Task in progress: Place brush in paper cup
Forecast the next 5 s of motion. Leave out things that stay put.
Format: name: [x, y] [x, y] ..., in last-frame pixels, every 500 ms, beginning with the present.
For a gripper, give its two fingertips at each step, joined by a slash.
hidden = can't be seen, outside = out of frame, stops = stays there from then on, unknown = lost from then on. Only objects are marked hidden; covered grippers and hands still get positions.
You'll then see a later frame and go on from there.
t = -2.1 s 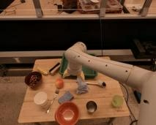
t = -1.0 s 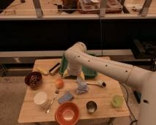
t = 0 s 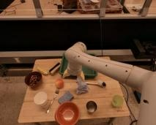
white dish brush: [93, 84] [93, 84] [93, 84] [93, 84] [93, 84] [93, 84] [93, 84] [94, 84] [93, 84] [93, 84] [91, 80]
crumpled blue-grey cloth: [82, 86] [82, 86] [82, 86] [82, 86] [82, 86] [82, 86] [82, 87] [83, 92] [83, 94] [82, 95] [81, 95]
robot's right gripper: [81, 81]/[64, 77] [87, 81]/[72, 74] [94, 84]/[82, 72] [94, 85]/[83, 73] [94, 90]/[85, 79] [95, 92]/[86, 80] [91, 89]/[87, 83] [89, 86]/[89, 85] [90, 86]/[89, 85] [90, 84]/[89, 84] [89, 79]/[88, 78]

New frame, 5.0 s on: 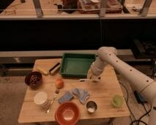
white dish brush: [91, 80] [87, 81] [85, 81] [74, 80] [65, 79] [59, 79] [53, 79] [50, 80] [44, 83] [41, 87] [42, 89]
robot's right gripper: [89, 79]/[88, 78] [86, 79]/[85, 79] [85, 79]/[84, 79] [74, 78]/[73, 78] [66, 75]/[65, 75] [60, 75]/[59, 75] [55, 76]/[54, 76] [55, 76]/[54, 76] [48, 80]/[46, 79] [41, 83]/[40, 82] [40, 86]/[39, 86]

